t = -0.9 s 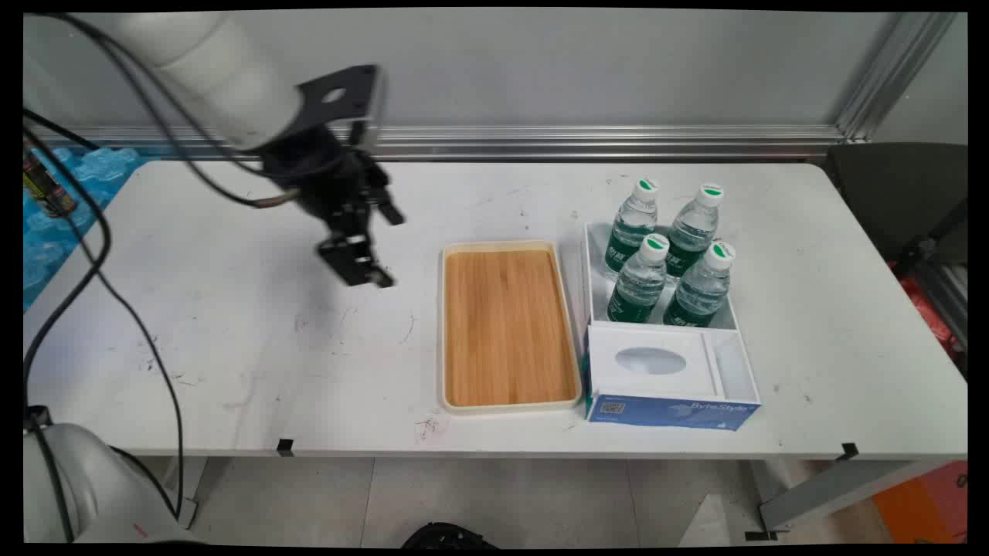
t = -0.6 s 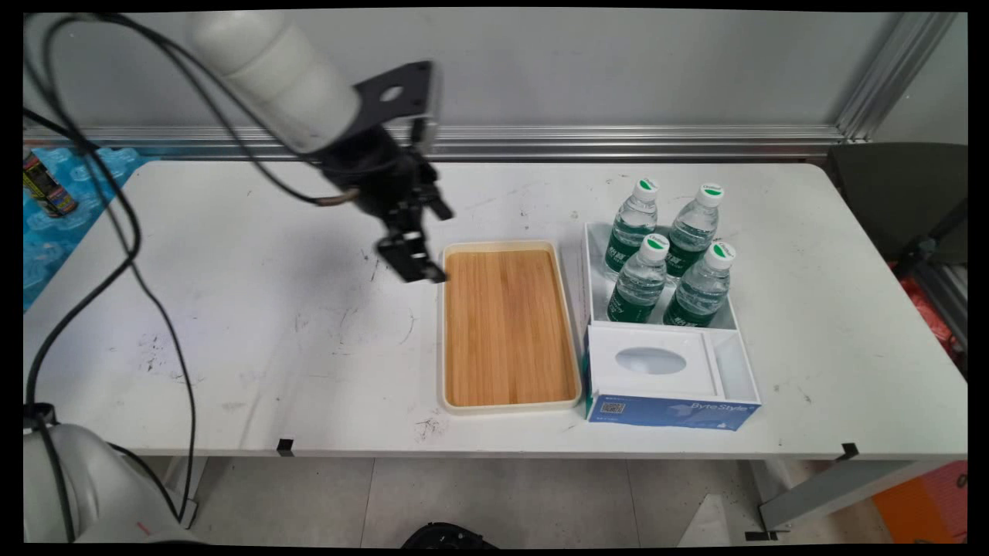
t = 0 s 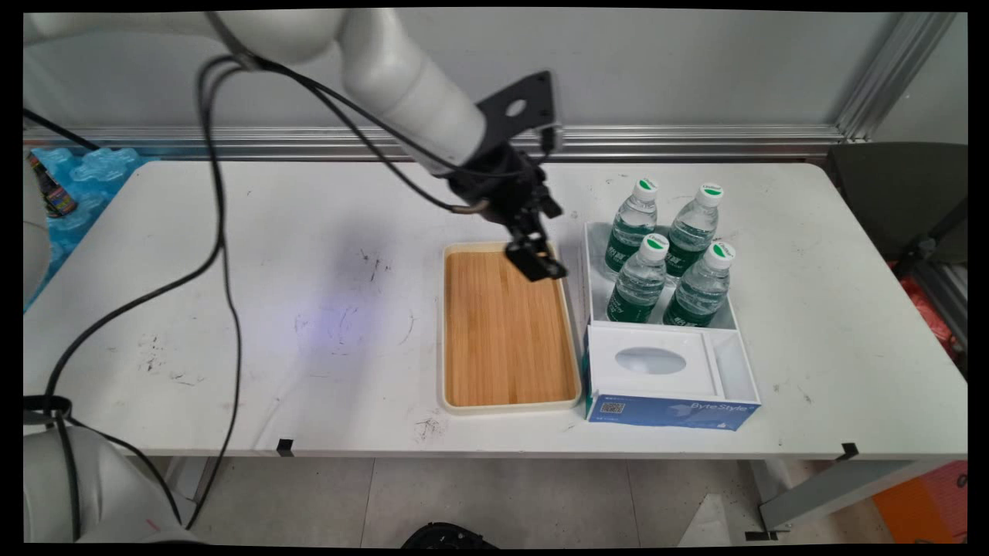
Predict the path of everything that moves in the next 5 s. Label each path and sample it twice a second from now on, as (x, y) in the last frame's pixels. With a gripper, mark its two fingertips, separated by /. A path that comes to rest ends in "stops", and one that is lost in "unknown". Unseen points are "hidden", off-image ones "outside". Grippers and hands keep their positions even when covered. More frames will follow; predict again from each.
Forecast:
water bottle with green label: (637, 287) (637, 287) (637, 287) (637, 284) (637, 286) (639, 272) (621, 256) (587, 248) (545, 263) (528, 280) (539, 295)
robot gripper: (562, 273)/(558, 212) (615, 285)/(610, 227) (640, 300)/(635, 242) (657, 298)/(651, 252) (657, 300)/(652, 259) (661, 285)/(653, 247) (642, 271)/(636, 229) (604, 264)/(601, 221) (561, 278)/(561, 234) (543, 296)/(544, 250) (555, 312)/(555, 264)

